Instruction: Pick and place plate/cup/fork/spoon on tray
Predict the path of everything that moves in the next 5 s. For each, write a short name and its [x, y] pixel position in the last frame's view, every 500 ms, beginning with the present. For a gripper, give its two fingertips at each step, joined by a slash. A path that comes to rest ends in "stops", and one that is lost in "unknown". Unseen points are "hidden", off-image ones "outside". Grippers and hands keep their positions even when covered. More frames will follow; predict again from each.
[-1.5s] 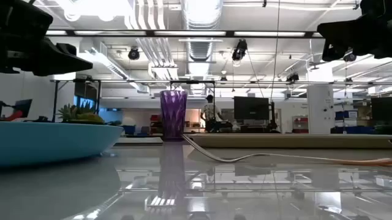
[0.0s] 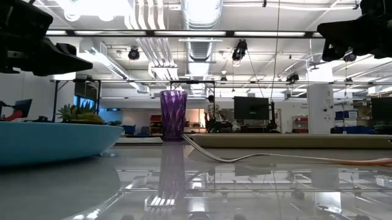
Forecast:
left gripper: [92, 66]/[91, 64] [92, 66]/[91, 64] [92, 66]/[91, 64] [90, 47]/[88, 45] [83, 0]/[80, 0] outside outside [185, 16]/[183, 15] [177, 74]/[175, 72] [176, 79]/[172, 78] [175, 87]/[172, 86]
right gripper: [317, 29]/[319, 26] [318, 29]/[319, 26] [318, 29]/[320, 26] [318, 26]/[319, 23] [317, 18]/[318, 15] outside outside outside outside outside outside

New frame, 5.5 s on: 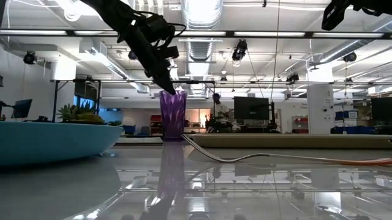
purple plastic cup: [173, 116] [172, 111] [195, 89] [213, 86] [217, 97] [213, 109] [215, 111] [215, 111] stops
left gripper: [175, 95]/[172, 94] [177, 90]/[174, 89] [197, 66]/[195, 65] [215, 63]/[213, 62] [224, 75]/[221, 75] [222, 87]/[219, 86] [224, 88]/[221, 88] [225, 87]/[222, 87] [223, 87]/[221, 86] [221, 87]/[219, 86] [218, 96]/[215, 94]

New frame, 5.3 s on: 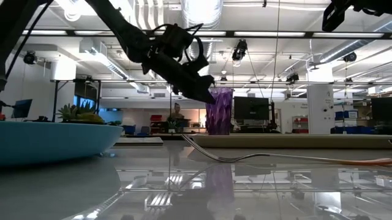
light blue plate: [53, 142] [53, 142] [53, 142] [53, 142] [53, 142] [53, 142] [53, 142] [53, 142] [53, 142] [55, 139] [61, 143]
left gripper: [216, 103]/[213, 101] [215, 105]/[213, 103] [215, 83]/[213, 81] [182, 36]/[180, 33] [167, 16]/[165, 13] outside outside outside outside outside outside
right gripper: outside outside outside outside outside [174, 25]/[176, 26] [128, 80]/[132, 85] [109, 108]/[117, 114] [105, 122]/[121, 130] [104, 131]/[121, 141] [101, 131]/[113, 141]

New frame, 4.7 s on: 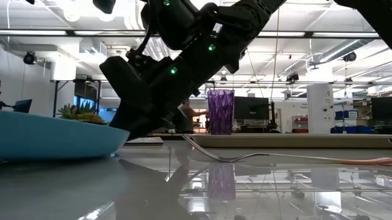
light blue plate: [56, 138] [64, 145] [80, 31] [185, 70] [259, 108] [282, 124] [288, 130] [290, 132] stops
right gripper: [105, 132]/[120, 142] [98, 131]/[109, 141] [140, 52]/[147, 60] [232, 64]/[236, 70] [294, 92]/[298, 95] [316, 113]/[321, 114] [318, 121]/[326, 120] [305, 127]/[313, 127] [290, 134]/[297, 134] [276, 102]/[282, 103] [262, 69]/[267, 72]

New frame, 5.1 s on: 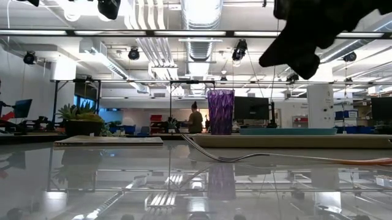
fork with orange handle: [288, 156] [288, 156] [288, 156] [288, 156] [264, 124] [241, 92] [227, 84] [220, 102] [227, 118] [235, 127] [239, 134]
right gripper: [260, 62]/[264, 66] [262, 94]/[268, 99] [265, 125]/[273, 131] [268, 157]/[277, 164] [242, 124]/[250, 130] [217, 92]/[223, 97] [212, 87]/[215, 89] [212, 105]/[215, 106] [221, 121]/[224, 121] [229, 129]/[231, 129] [232, 136]/[235, 136]

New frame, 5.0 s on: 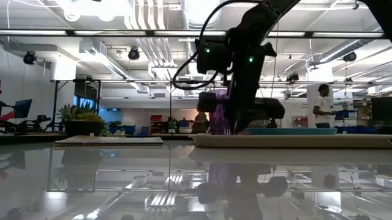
spoon with dark handle: hidden hidden hidden hidden hidden hidden hidden hidden [378, 116] [341, 77] [307, 61]
right gripper: [232, 136]/[235, 136] [227, 139]/[233, 139] [221, 131]/[234, 136] [230, 97]/[246, 104] outside outside outside outside outside [332, 79]/[339, 82] [292, 64]/[298, 65]

